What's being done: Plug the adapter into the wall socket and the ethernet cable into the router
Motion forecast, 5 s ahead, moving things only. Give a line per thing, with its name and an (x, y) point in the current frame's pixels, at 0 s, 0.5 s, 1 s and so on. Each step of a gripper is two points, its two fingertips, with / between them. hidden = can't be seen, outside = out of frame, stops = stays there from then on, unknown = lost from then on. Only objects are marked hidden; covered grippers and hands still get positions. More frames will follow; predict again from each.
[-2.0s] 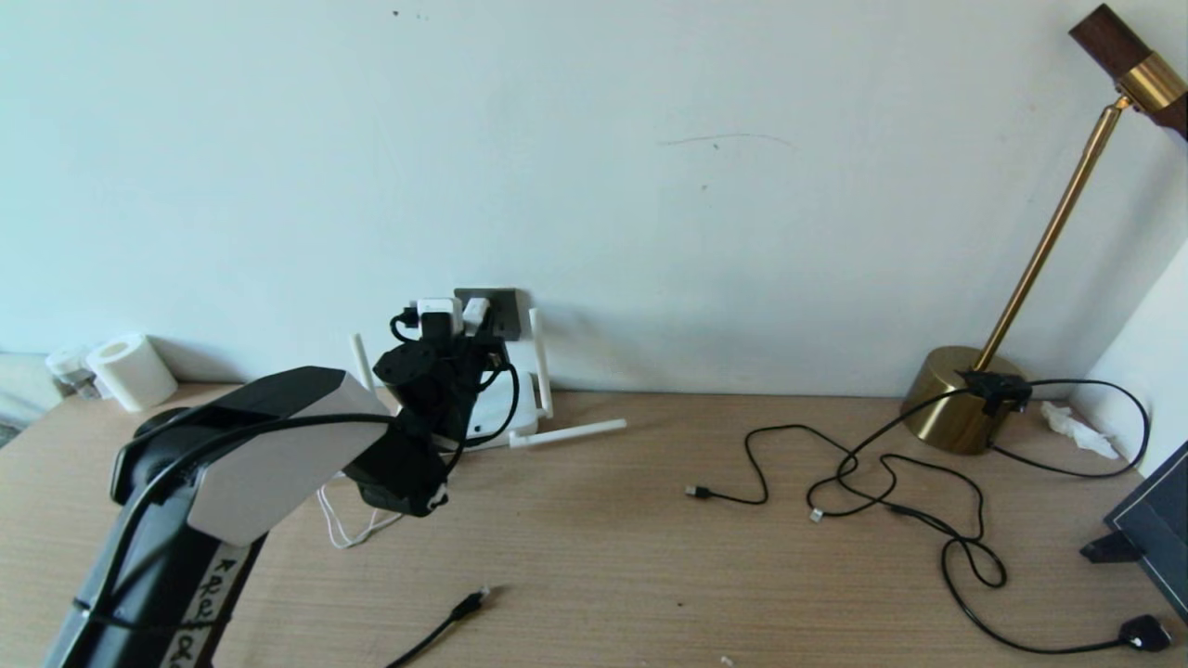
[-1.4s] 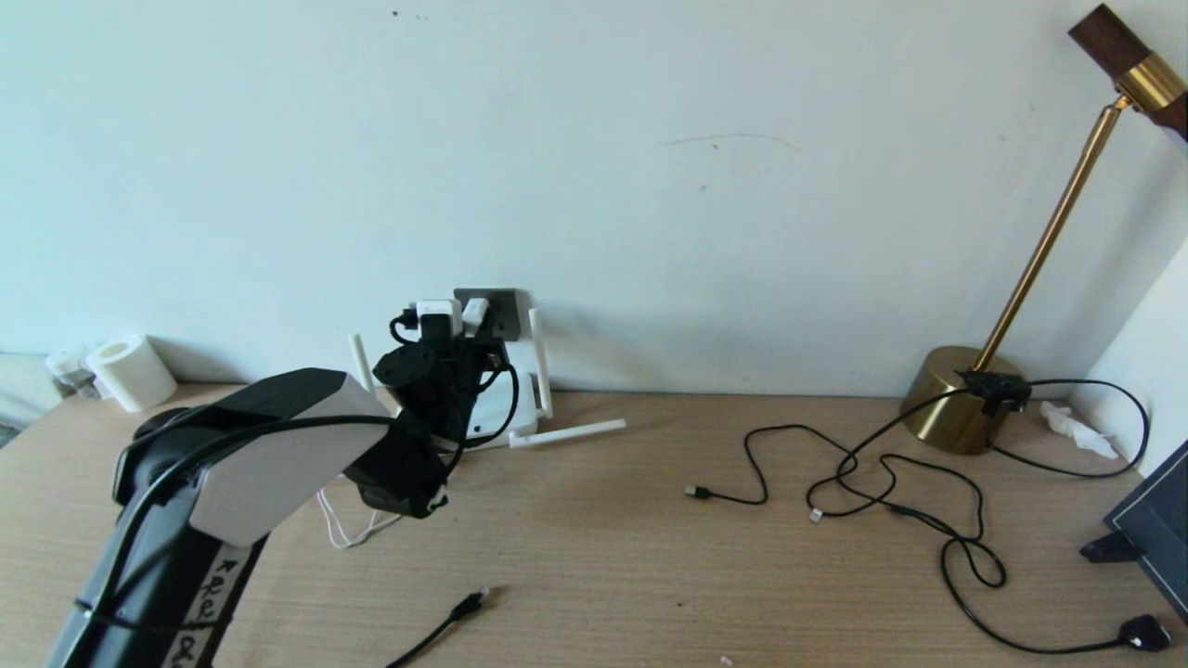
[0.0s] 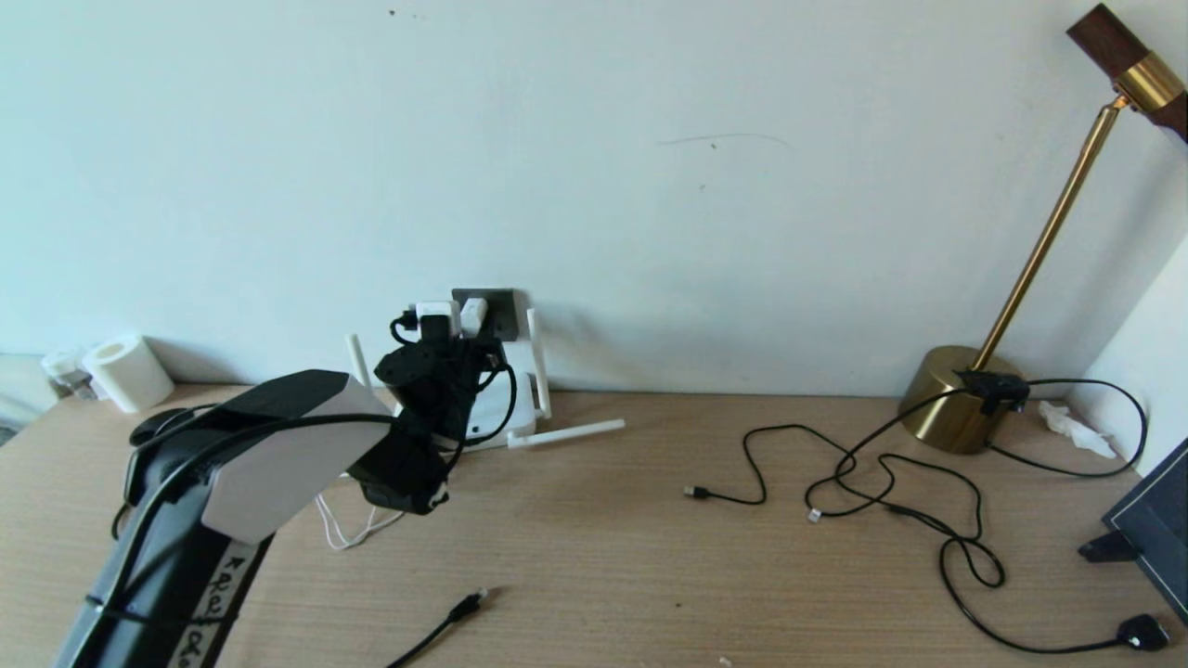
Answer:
robot's left gripper: (460, 312)/(486, 312) (447, 312)/(500, 312) (440, 310)/(505, 310) (424, 285)/(501, 286) (378, 201)/(448, 204) (386, 175)/(389, 176) (418, 587)/(419, 592) outside (408, 641)/outside (436, 570)/outside (442, 567)/(454, 663)

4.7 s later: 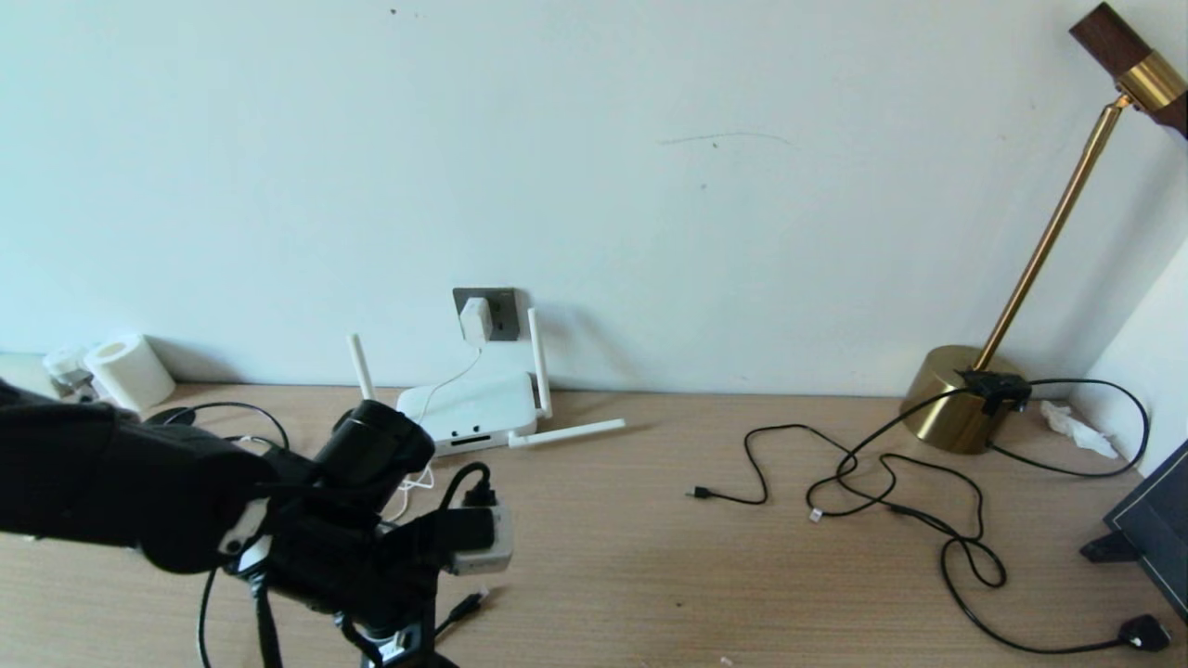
black ethernet cable: (234, 527) (234, 527) (234, 527) (234, 527) (234, 527) (235, 527) (241, 525) (250, 519) (267, 497) (296, 448) (312, 425)
robot's left gripper: (450, 563)/(455, 663) (439, 571)/(451, 666) (437, 575)/outside (428, 576)/outside (432, 575)/(447, 666) (429, 578)/(443, 660) (435, 610)/(438, 624) (439, 629)/(440, 632) (471, 531)/(471, 535) (517, 416)/(518, 420) (519, 390)/(520, 394)

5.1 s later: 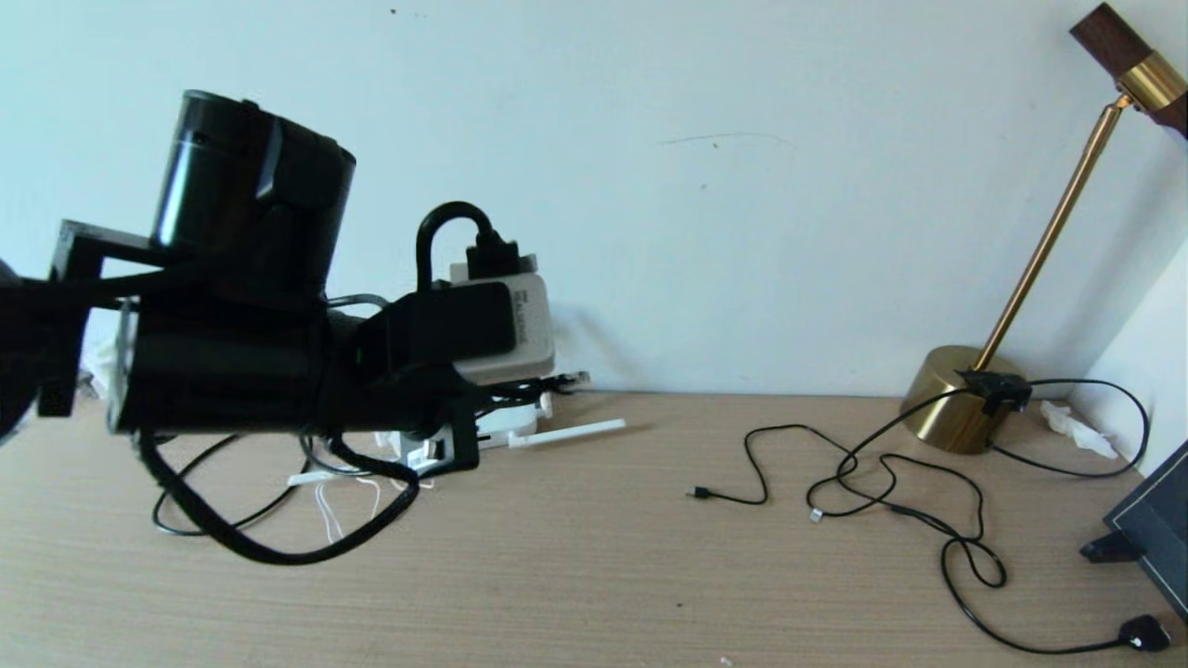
black ethernet cable: (316, 419) (348, 413) (381, 416) (451, 431) (486, 438) (496, 441) stops
robot's left gripper: (528, 378)/(528, 382) (574, 369)/(575, 374) (630, 388)/(630, 393) (693, 442)/(693, 448) (731, 448)/(731, 453) (736, 452)/(736, 457) (743, 451)/(743, 456) (746, 452)/(747, 457) stops
robot's right gripper: outside (1124, 518)/(1121, 519) (949, 423)/(917, 439) (838, 404)/(835, 422) (830, 436)/(830, 444) (823, 457)/(826, 460) (800, 470)/(810, 470) (795, 466)/(809, 467) (794, 478)/(800, 476) stops

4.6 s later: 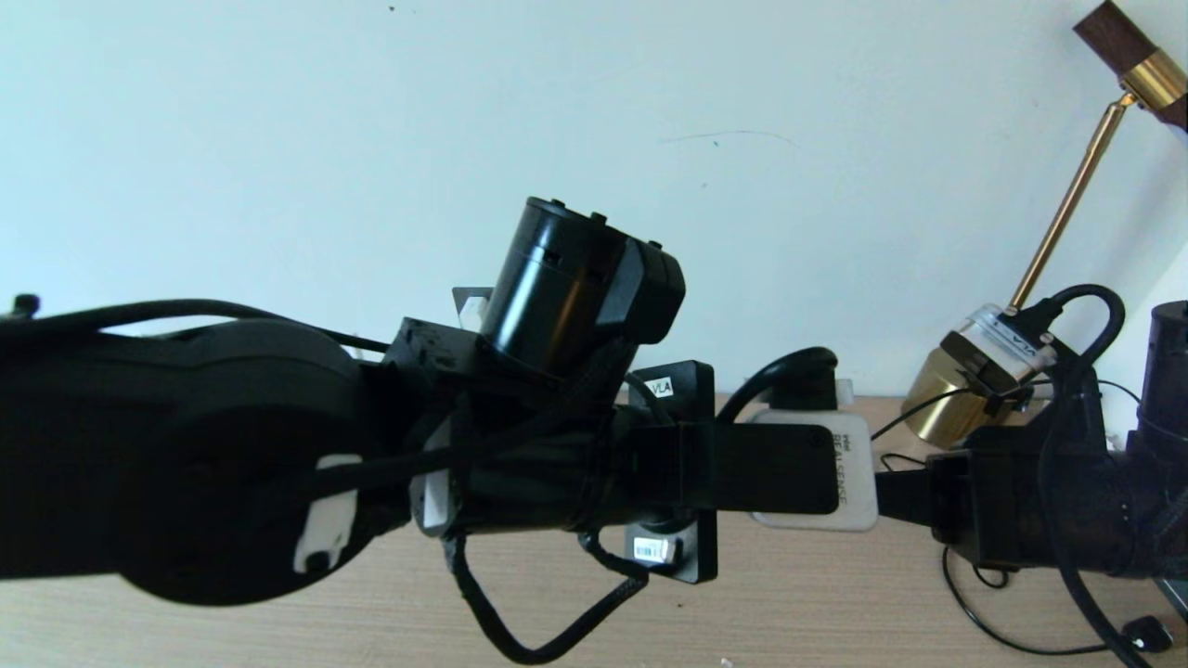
black ethernet cable: (501, 442) (504, 445) (506, 449) (507, 449) (507, 449) (507, 446) (482, 416) (480, 405) (490, 404) (501, 403) (501, 403)
robot's left gripper: (750, 453)/(750, 458) (753, 454)/(753, 460) (753, 467)/(753, 472) (756, 461)/(756, 466) (758, 462)/(758, 468) (762, 416)/(767, 502) (732, 341)/(742, 484) (776, 249)/(805, 453) (816, 262)/(842, 478) (824, 237)/(853, 453) (839, 211)/(861, 431)
robot's right gripper: (796, 479)/(796, 479) (794, 487)/(801, 482) (790, 476)/(808, 471) (799, 471)/(805, 469) (801, 471)/(803, 471) (802, 473)/(804, 474) (820, 387)/(819, 397) (828, 341)/(825, 358) (844, 332)/(840, 350) (868, 333)/(863, 352) (866, 333)/(861, 352)

